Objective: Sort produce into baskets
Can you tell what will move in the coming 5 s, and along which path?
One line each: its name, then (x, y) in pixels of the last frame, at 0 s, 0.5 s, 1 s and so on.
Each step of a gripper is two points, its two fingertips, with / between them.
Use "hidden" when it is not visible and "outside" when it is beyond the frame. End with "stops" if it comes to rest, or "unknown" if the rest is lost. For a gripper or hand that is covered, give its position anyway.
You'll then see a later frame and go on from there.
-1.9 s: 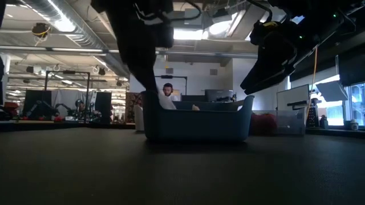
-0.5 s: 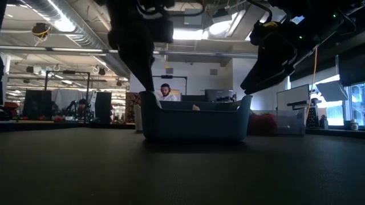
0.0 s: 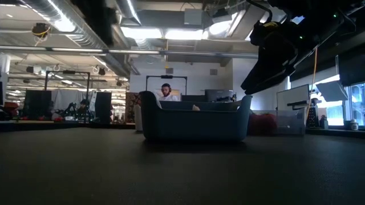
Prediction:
white vegetable: (164, 116) (170, 114) (175, 112) stops
orange fruit: hidden hidden hidden hidden hidden hidden hidden hidden hidden (83, 63) (134, 68)
left gripper: (108, 47)/(113, 44) (85, 34)/(90, 32) (61, 22)/(67, 20) (42, 13)/(48, 11) outside outside outside outside outside (87, 67)/(93, 60) (142, 68)/(133, 67)
right gripper: (241, 87)/(246, 94) (241, 92)/(245, 99) (240, 98)/(244, 103) (235, 93)/(239, 99) (221, 70)/(225, 78) (219, 65)/(222, 74) stops

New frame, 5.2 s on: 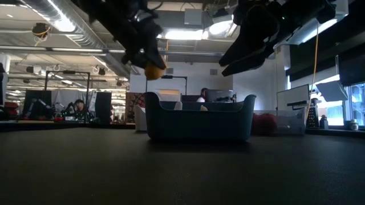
left gripper: (164, 69)/(149, 69) (168, 83)/(151, 84) (173, 97)/(152, 99) (176, 102)/(150, 105) (174, 69)/(165, 73) (153, 42)/(149, 53) (122, 27)/(123, 45) (86, 23)/(84, 39) outside outside outside
right gripper: (219, 64)/(222, 75) (218, 71)/(222, 80) (218, 77)/(222, 85) (217, 80)/(222, 87) (215, 77)/(221, 85) (217, 53)/(220, 65) (223, 37)/(225, 51) (228, 34)/(229, 48) stops

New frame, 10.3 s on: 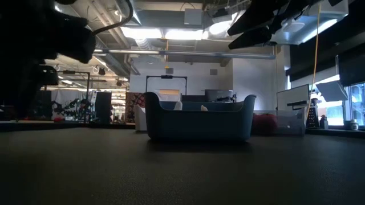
left gripper: (17, 118)/(24, 116) (59, 119)/(65, 117) outside outside outside outside outside outside outside outside outside
right gripper: (228, 34)/(229, 48) (228, 34)/(229, 48) (228, 33)/(228, 48) (228, 34)/(228, 48) (227, 39)/(227, 53) (228, 43)/(227, 55) (229, 40)/(227, 55) (217, 29)/(225, 49) (199, 15)/(222, 39) (181, 2)/(220, 31) (181, 1)/(220, 30)

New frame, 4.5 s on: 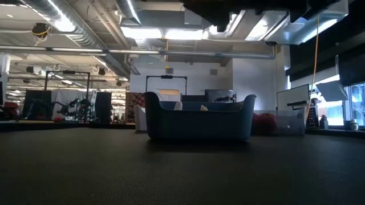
round red fruit: hidden hidden hidden (254, 54) (269, 87) (274, 107) (276, 118) (277, 123) stops
left gripper: outside outside outside (156, 36)/(152, 49) (161, 56)/(156, 65) stops
right gripper: (181, 2)/(220, 31) (181, 1)/(220, 30) (217, 22)/(240, 37) (252, 55)/(264, 56) (266, 90)/(278, 87) (269, 108)/(283, 107) (269, 109)/(285, 110) (269, 96)/(285, 100) (279, 66)/(288, 80) (300, 60)/(314, 73) outside

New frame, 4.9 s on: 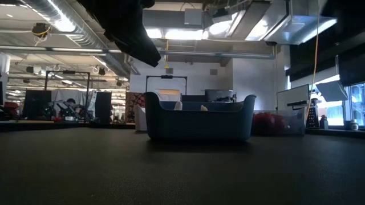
yellow lemon: hidden hidden hidden hidden hidden hidden hidden (301, 65) (261, 67) (206, 72) (194, 80)
left gripper: (161, 58)/(156, 67) (161, 58)/(156, 67) (160, 58)/(156, 67) (160, 58)/(156, 66) (160, 58)/(156, 66) (157, 52)/(154, 61) (149, 35)/(148, 47) (142, 19)/(143, 34) (137, 14)/(138, 29) (134, 16)/(136, 31) (133, 17)/(135, 32)
right gripper: outside outside outside outside outside outside outside (292, 74)/(304, 68) (253, 73)/(266, 68) (198, 72)/(213, 70) (185, 79)/(200, 80)

